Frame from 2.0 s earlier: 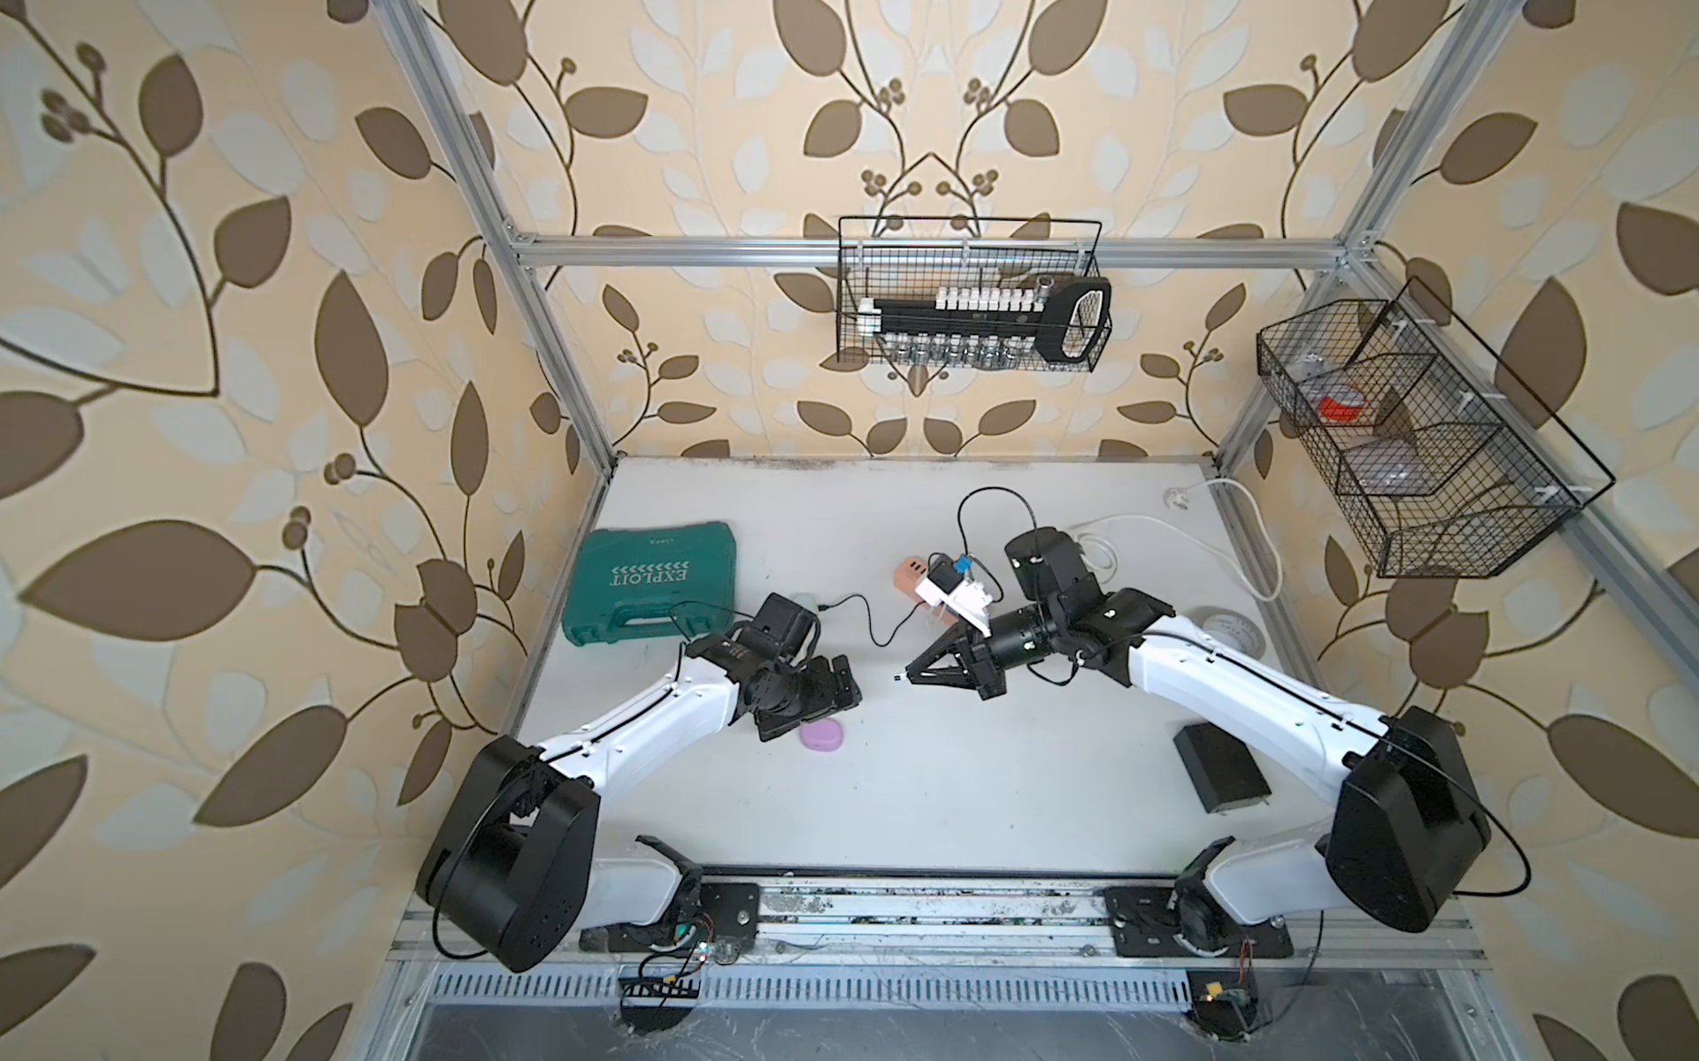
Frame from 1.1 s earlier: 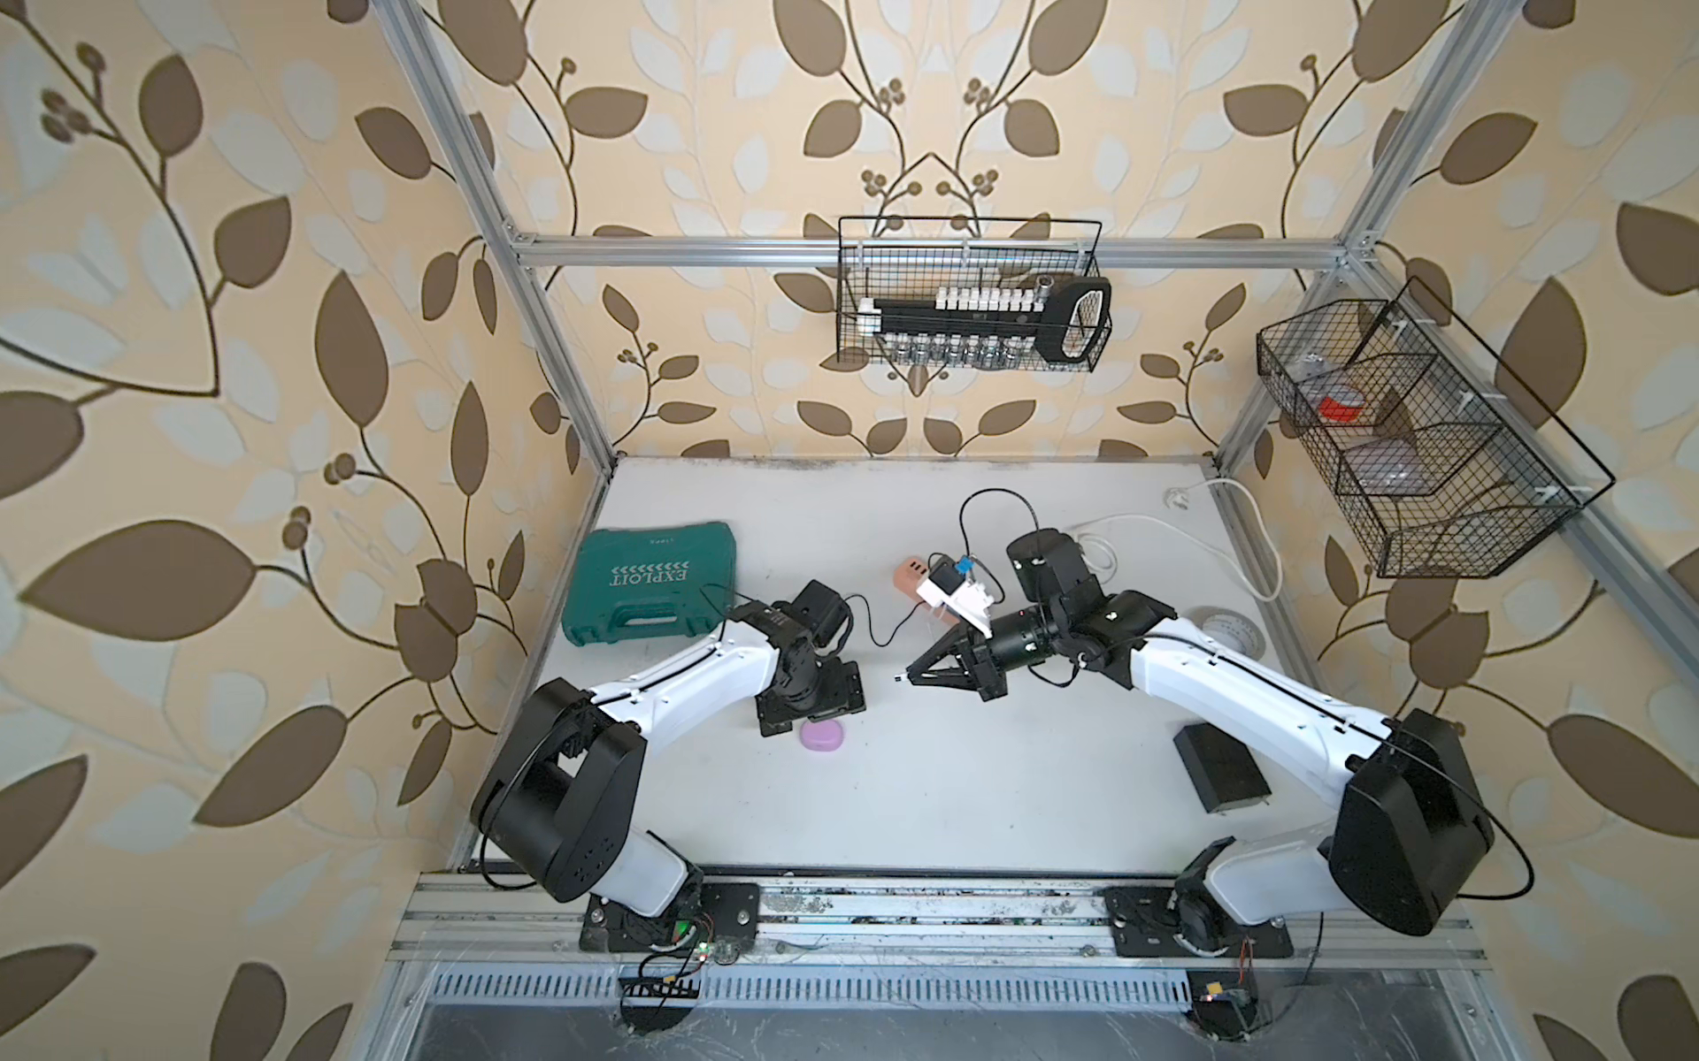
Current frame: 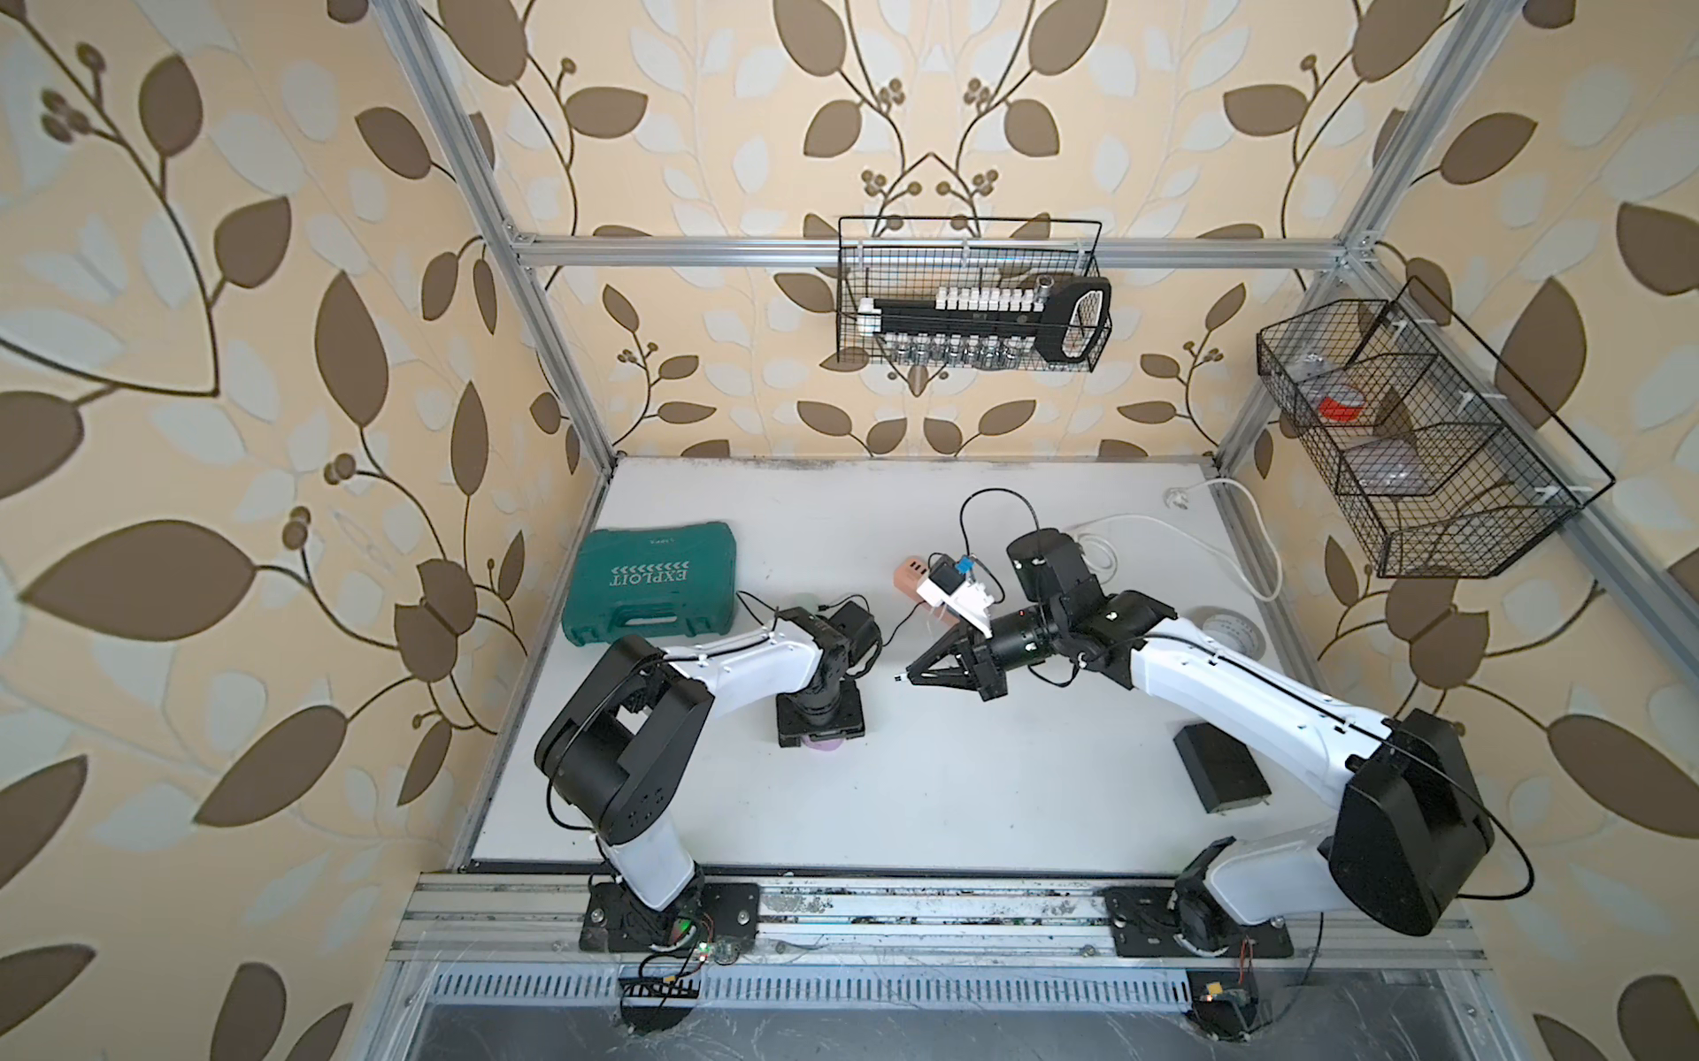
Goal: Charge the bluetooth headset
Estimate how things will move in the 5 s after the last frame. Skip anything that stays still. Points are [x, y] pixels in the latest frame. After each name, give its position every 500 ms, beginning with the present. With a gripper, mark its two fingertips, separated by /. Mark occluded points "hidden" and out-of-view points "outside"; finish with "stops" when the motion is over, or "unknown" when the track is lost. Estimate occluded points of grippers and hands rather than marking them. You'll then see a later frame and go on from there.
white charging cable: [937, 639] [937, 641] [937, 642] [939, 644] [932, 645] [905, 638] [879, 631] [865, 626] stops
robot's left gripper: [802, 742]/[848, 736] [800, 738]/[853, 734] [801, 738]/[853, 734] [810, 740]/[850, 733] [798, 719]/[838, 707] [774, 675]/[807, 643] [753, 665]/[780, 627] [749, 645]/[775, 609] stops
robot's right gripper: [911, 677]/[911, 675] [912, 679]/[912, 678] [912, 681]/[912, 680] [912, 681]/[912, 679] [927, 685]/[927, 683] [872, 697]/[874, 695] [823, 657]/[824, 656] [781, 648]/[783, 646] stops

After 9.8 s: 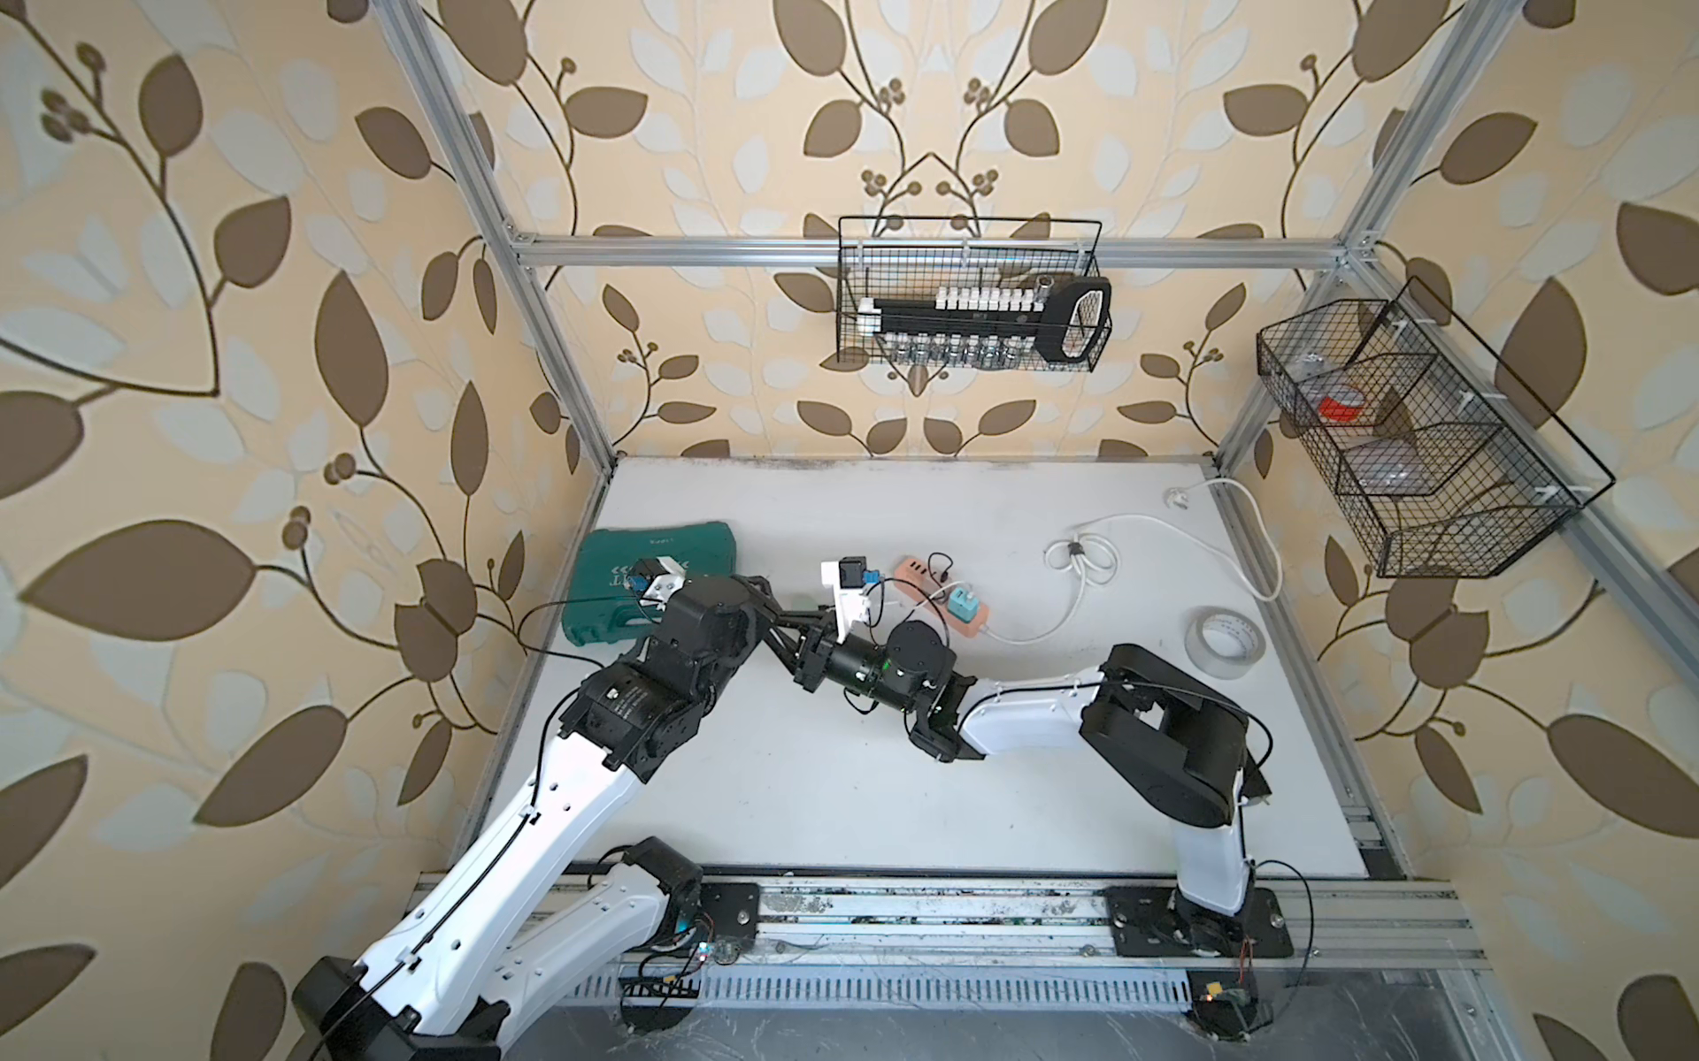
white charging cable: [844, 610] [844, 626] [846, 627] [850, 637] [854, 653] [857, 668] [859, 662] [861, 656] stops
robot's left gripper: [738, 619]/[765, 585] [747, 635]/[776, 602] [742, 638]/[773, 606] [759, 657]/[791, 626] [776, 698]/[807, 667] [794, 717]/[824, 688] [800, 722]/[830, 693] [793, 725]/[836, 683] [769, 709]/[820, 660] [670, 660]/[738, 618] [630, 636]/[699, 612]
robot's right gripper: [756, 618]/[761, 615] [790, 625]/[805, 616] [848, 652]/[864, 637] [948, 678]/[970, 653] [987, 717]/[1014, 691] [990, 721]/[1017, 697] [991, 726]/[1019, 702] [994, 725]/[1022, 702] [996, 721]/[1031, 696] [1024, 630]/[1094, 611] [1127, 588]/[1201, 599]

